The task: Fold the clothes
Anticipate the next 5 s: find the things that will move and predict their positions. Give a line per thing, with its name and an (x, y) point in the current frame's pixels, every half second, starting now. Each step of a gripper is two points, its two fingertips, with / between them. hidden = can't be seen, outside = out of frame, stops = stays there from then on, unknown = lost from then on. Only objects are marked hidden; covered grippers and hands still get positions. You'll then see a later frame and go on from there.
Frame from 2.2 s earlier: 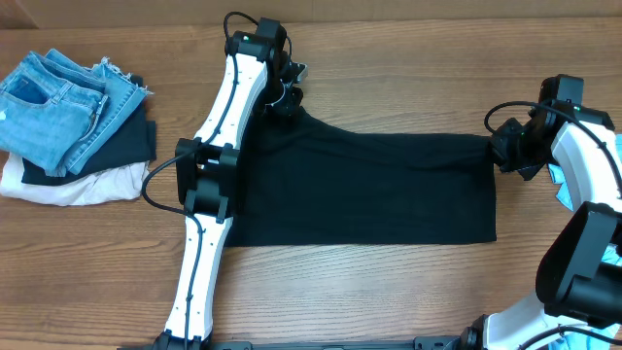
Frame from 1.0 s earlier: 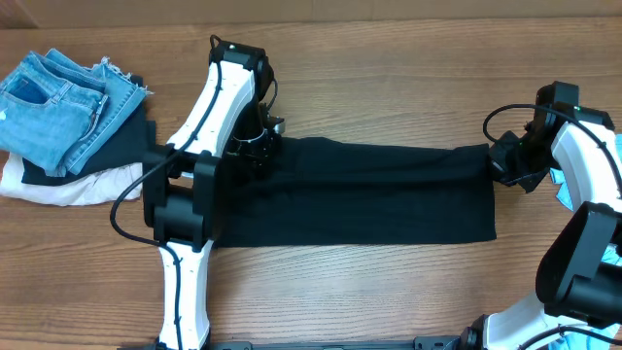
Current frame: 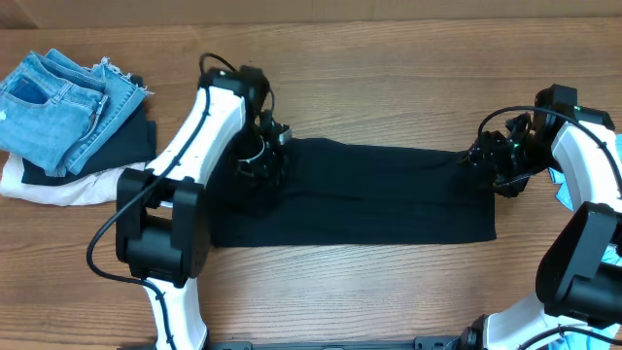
black shirt: (344, 193) (344, 193) (338, 192) (338, 192) (331, 193) (335, 191) (339, 190) (341, 190) (341, 190) (341, 190) (385, 181)
robot's left gripper: (253, 182)/(277, 187) (277, 207)/(286, 208) (210, 154)/(232, 150) (232, 164)/(233, 164) (214, 171)/(217, 170) (210, 175)/(211, 175) (174, 134)/(201, 128) (68, 135)/(127, 123) (28, 166)/(113, 144) stops
robot's right gripper: (458, 164)/(481, 185) (457, 164)/(480, 184) (457, 164)/(481, 184) (458, 163)/(481, 183) (470, 167)/(483, 179) (496, 175)/(496, 176) (485, 188)/(506, 212) (468, 187)/(479, 200) (493, 171)/(514, 193) (475, 185)/(483, 192) (507, 143)/(508, 144)

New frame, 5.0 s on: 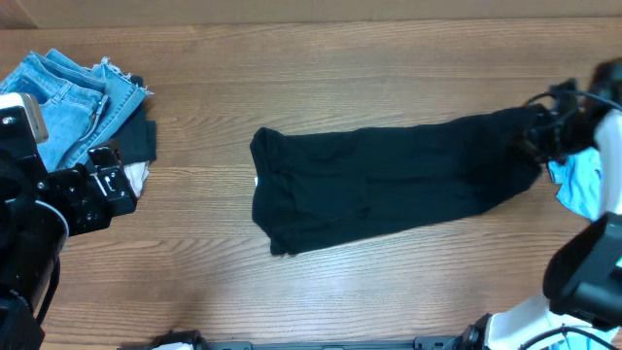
black shirt: (385, 181) (367, 184) (350, 187) (346, 188) (346, 188) (346, 188) (346, 188) (346, 188) (346, 188) (354, 189) (268, 196)
robot's left gripper: (27, 166)/(113, 144) (27, 166)/(112, 145) (27, 166)/(113, 145) (27, 166)/(112, 145) (27, 167)/(113, 145) (27, 167)/(113, 145) (79, 157)/(143, 137) (265, 184)/(292, 174) (234, 172)/(270, 163) (285, 192)/(309, 186) (216, 191)/(216, 191)
robot's right gripper: (507, 143)/(508, 144) (369, 158)/(369, 159) (357, 172)/(357, 172) (355, 145)/(370, 147) (381, 159)/(381, 159) (308, 167)/(309, 167) (403, 120)/(435, 134) (407, 125)/(443, 140) (409, 128)/(446, 141) stops

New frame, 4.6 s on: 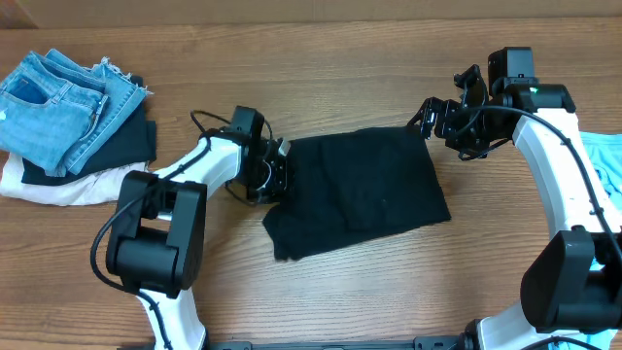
black shirt: (357, 190) (264, 196) (292, 191) (315, 186) (322, 182) (328, 178) (330, 177) (327, 175) (347, 156) (353, 154) (355, 157)
robot's left gripper: (293, 195)/(301, 193) (218, 170)/(219, 170) (308, 202)/(308, 202) (305, 169)/(305, 169) (312, 165)/(313, 165) (349, 174)/(351, 174) (337, 136)/(365, 138) (283, 159)/(309, 160) (343, 143)/(343, 143) (312, 138)/(337, 132) (276, 175)/(300, 176)
robot's right gripper: (409, 129)/(446, 143) (409, 130)/(446, 144) (409, 131)/(446, 145) (417, 170)/(417, 170) (357, 205)/(357, 205) (357, 207)/(357, 207) (366, 187)/(373, 190) (355, 178)/(370, 181) (362, 185)/(378, 190) (358, 162)/(375, 164) (386, 151)/(386, 151)

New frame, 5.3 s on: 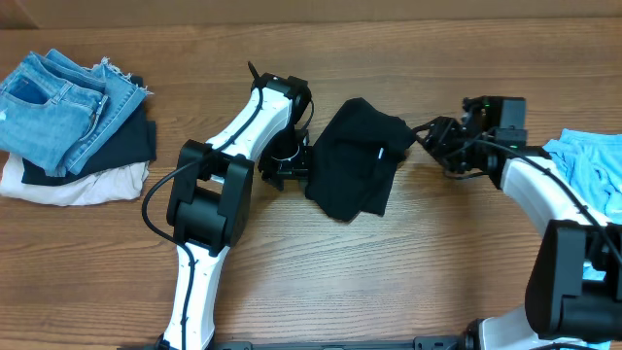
black shirt: (357, 158) (366, 156) (385, 152) (387, 154) (401, 156) (401, 156) (405, 160) (402, 160) (401, 159) (320, 134) (147, 79)
robot's left gripper: (282, 188)/(304, 188) (283, 188)/(305, 188) (281, 185)/(303, 185) (276, 178)/(299, 175) (275, 178)/(299, 174) (305, 115)/(330, 116) (370, 131)/(382, 133) (282, 90)/(315, 78) (338, 155)/(373, 144) (387, 160)/(388, 159) (178, 69)/(180, 68)
robot's right gripper: (414, 133)/(426, 146) (411, 139)/(411, 139) (388, 172)/(407, 192) (387, 198)/(388, 198) (435, 185)/(456, 192) (407, 170)/(410, 172) (419, 219)/(419, 219) (401, 196)/(401, 196) (407, 190)/(407, 190) (409, 196)/(409, 196) (430, 155)/(431, 155)

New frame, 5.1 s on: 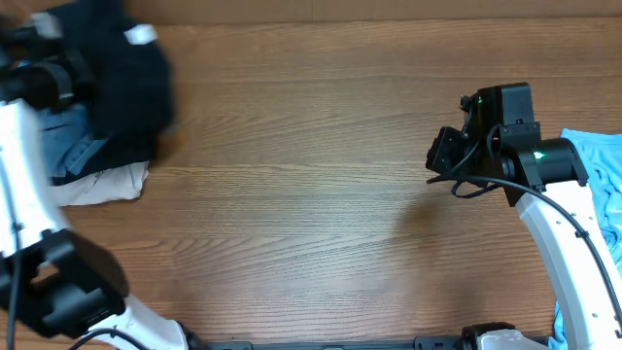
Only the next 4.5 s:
black shirt: (112, 68) (33, 75) (45, 89) stops
robot's left gripper: (99, 71)/(101, 69) (2, 69)/(2, 68) (56, 138)/(50, 95) (116, 118)/(172, 119) (173, 139)/(234, 159) (173, 138)/(233, 157) (173, 138)/(233, 157) (158, 165)/(219, 181) (186, 226)/(235, 238) (183, 224)/(233, 235)
robot's right gripper: (430, 158)/(430, 158) (428, 174)/(428, 174) (428, 174)/(428, 174) (425, 145)/(431, 146) (421, 185)/(468, 183) (427, 224)/(473, 220) (413, 225)/(455, 215) stops

